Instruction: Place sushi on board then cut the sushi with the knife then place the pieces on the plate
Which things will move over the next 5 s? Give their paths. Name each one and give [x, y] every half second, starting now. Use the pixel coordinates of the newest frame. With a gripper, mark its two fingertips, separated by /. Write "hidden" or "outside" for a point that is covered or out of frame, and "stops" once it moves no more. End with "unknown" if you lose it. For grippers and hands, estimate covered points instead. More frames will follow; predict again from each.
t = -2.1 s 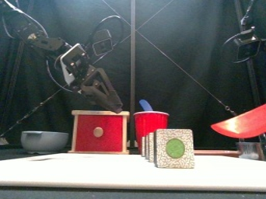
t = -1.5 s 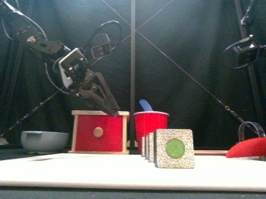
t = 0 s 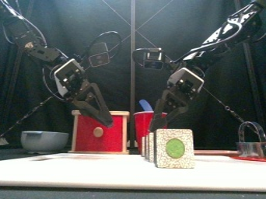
sushi piece with red centre: [152, 147] [153, 146] [168, 135] [187, 119] hidden hidden [187, 146] stops
sushi piece with green centre: [157, 147] [157, 147] [157, 147] [157, 147] [157, 147] [157, 147] [157, 147] [157, 147] [157, 147] [181, 127] [209, 135]
robot's left gripper: [113, 118]/[111, 113] [112, 119]/[109, 115] [111, 119]/[109, 115] [111, 120]/[109, 117] [111, 123]/[108, 120] [111, 123]/[108, 120] [111, 123]/[108, 120] [111, 123]/[108, 120] [110, 125]/[107, 121] stops
robot's right gripper: [155, 121]/[151, 123] [149, 133]/[146, 134] [161, 122]/[160, 123] [183, 117]/[185, 118] [182, 138]/[188, 139] [176, 110]/[178, 115] [168, 103]/[164, 111] [160, 120]/[157, 126] [157, 137]/[156, 138] [181, 117]/[181, 120] [203, 129]/[207, 130]

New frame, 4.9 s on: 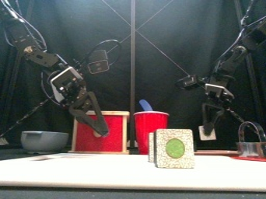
sushi piece with green centre: [207, 133] [216, 146] stops
sushi piece with red centre: [163, 147] [163, 147] [163, 147] [163, 147] [163, 147] hidden [199, 122] [213, 135] [220, 146] stops
robot's left gripper: [110, 126]/[107, 123] [110, 126]/[107, 123] [110, 126]/[107, 123] [109, 129]/[107, 125] [109, 130]/[106, 128] [109, 130]/[106, 127] [108, 131]/[106, 128] [109, 131]/[106, 128] [109, 130]/[106, 127] [107, 132]/[104, 130] [107, 132]/[105, 129]
robot's right gripper: [204, 128]/[206, 129] [202, 132]/[207, 134] [185, 101]/[184, 110] [174, 109]/[166, 117] [164, 120]/[157, 126] [167, 133]/[163, 134] [195, 116]/[196, 118] [211, 135]/[215, 135] [211, 141]/[218, 140] [190, 92]/[187, 101] [191, 80]/[174, 102]

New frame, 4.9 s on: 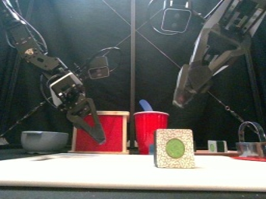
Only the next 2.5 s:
sushi piece with green centre: [174, 148] [176, 132] [178, 115] [197, 107] [228, 121] [238, 134]
robot's right gripper: [192, 75]/[176, 97] [180, 103]/[164, 120] [173, 134]/[165, 138] [194, 99]/[193, 104] [230, 123]/[233, 124] [233, 131]/[238, 133]

